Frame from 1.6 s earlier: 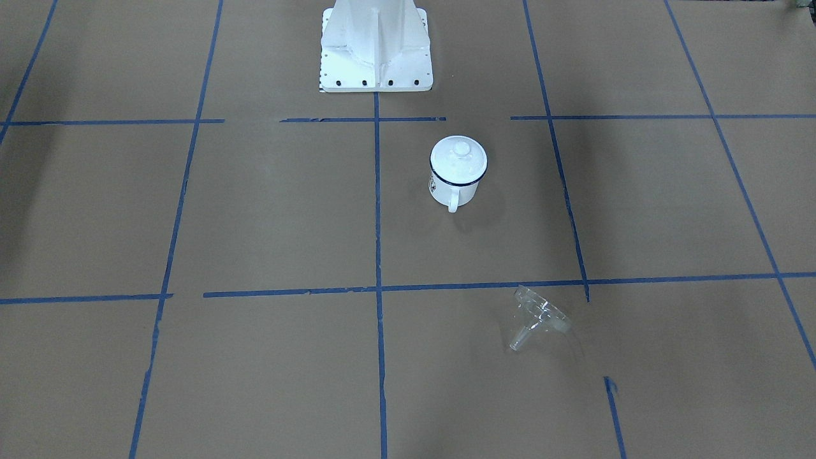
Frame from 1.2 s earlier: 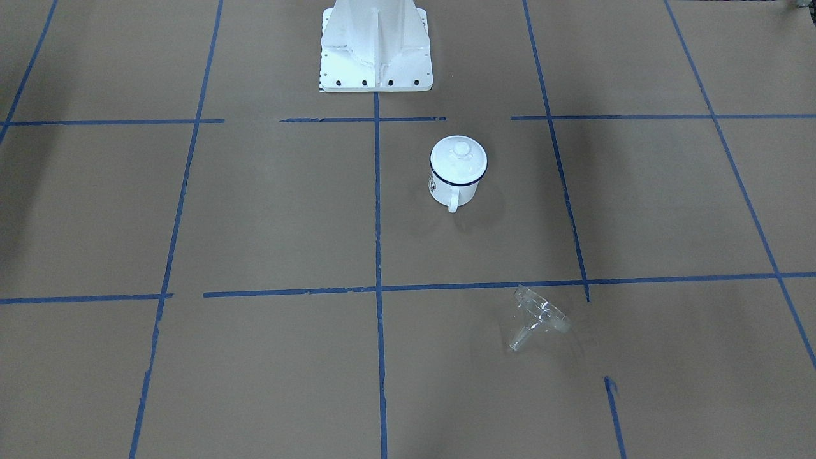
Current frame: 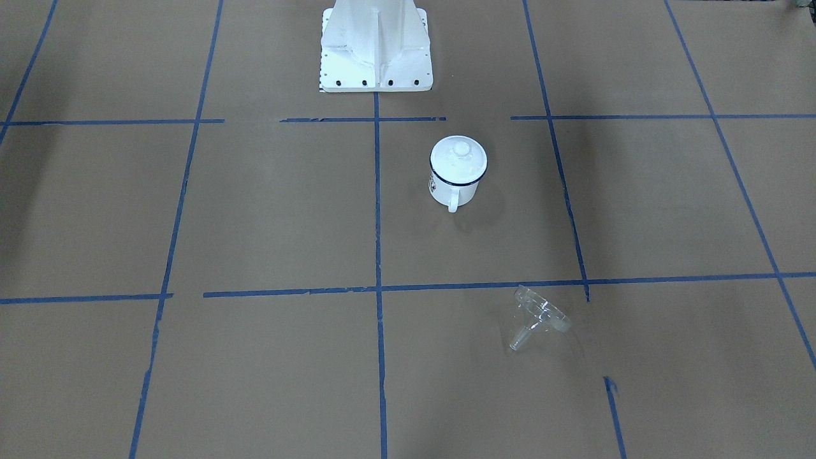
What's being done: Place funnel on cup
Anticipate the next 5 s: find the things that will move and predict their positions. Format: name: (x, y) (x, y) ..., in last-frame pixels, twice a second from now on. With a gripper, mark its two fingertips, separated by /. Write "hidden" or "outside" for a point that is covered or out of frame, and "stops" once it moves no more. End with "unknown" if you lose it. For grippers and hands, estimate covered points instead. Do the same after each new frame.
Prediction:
white round lid: (459, 158) (459, 158) (459, 158) (459, 158) (459, 158) (459, 158) (459, 158) (459, 158) (466, 155) (489, 154) (512, 152)
robot's left gripper: outside outside/(777, 167) (659, 140)/(626, 154) (543, 129)/(508, 153) (498, 135)/(465, 160) (483, 138)/(452, 161) (476, 143)/(449, 162) (471, 149)/(451, 162) (480, 139)/(467, 148) (513, 118)/(499, 126) (523, 138)/(510, 146)

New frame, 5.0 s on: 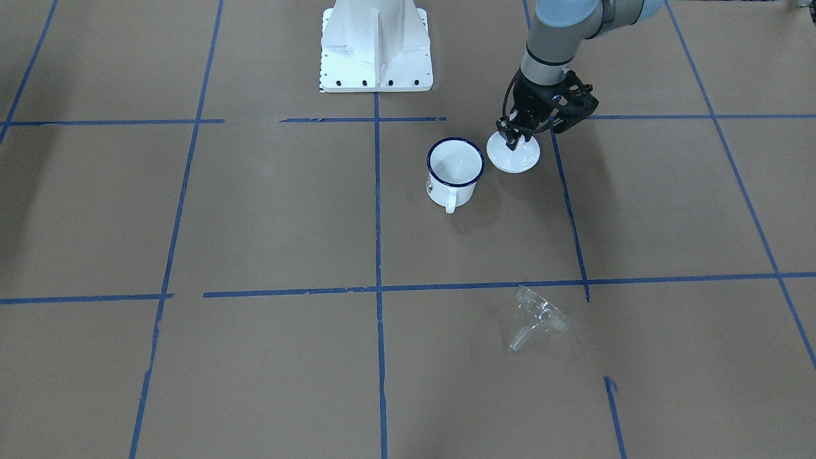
robot's left gripper: (523, 141)/(511, 148) (534, 154)/(520, 162) (554, 148)/(525, 167) (581, 187)/(560, 210) (579, 245)/(581, 268) (569, 286)/(576, 310) (561, 297)/(567, 322) (554, 305)/(559, 327) (550, 309)/(555, 327) (546, 314)/(550, 330) (543, 322)/(544, 325)

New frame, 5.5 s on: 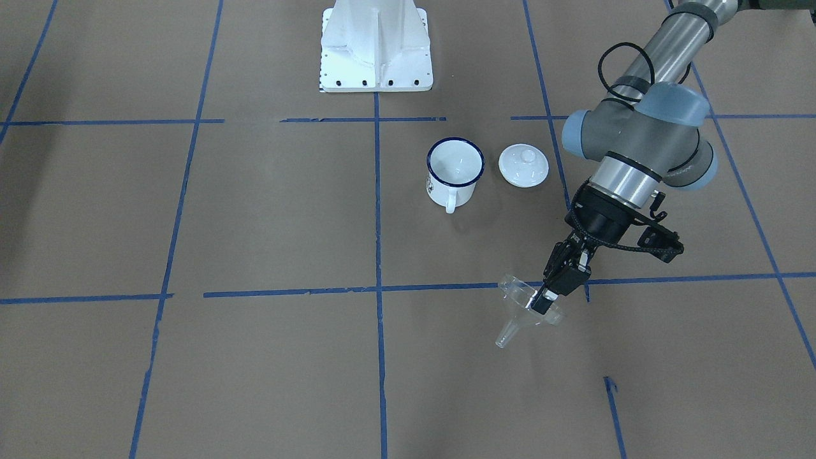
clear funnel: (527, 307) (504, 240) (481, 172) (470, 141) (465, 138) (461, 146) (458, 153) stops
robot's left gripper: (537, 312)/(538, 313) (513, 255)/(513, 256) (480, 191)/(480, 193) (450, 153)/(449, 154) (452, 160)/(452, 161) (446, 162)/(445, 163) (445, 168)/(444, 170) (444, 174)/(443, 175) (442, 176)/(439, 180) (457, 163)/(432, 188) (567, 166)/(526, 188)

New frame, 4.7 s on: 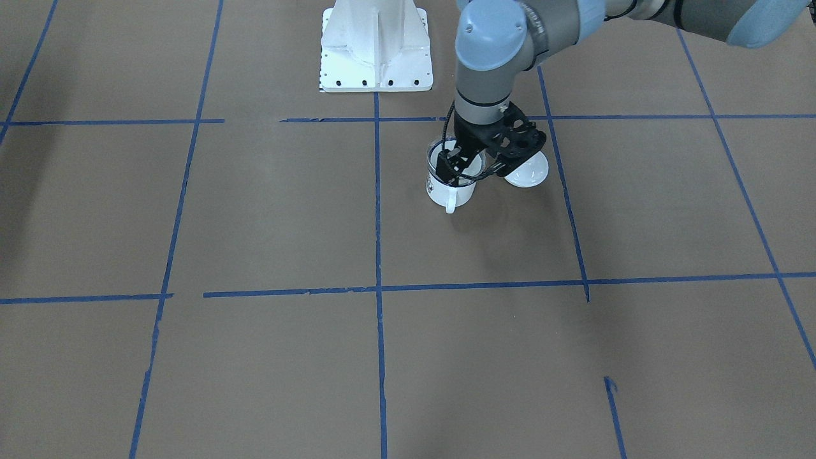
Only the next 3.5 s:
robot's left gripper: (491, 158)/(456, 185) (658, 179)/(613, 197) outside/(783, 178) outside outside outside outside outside

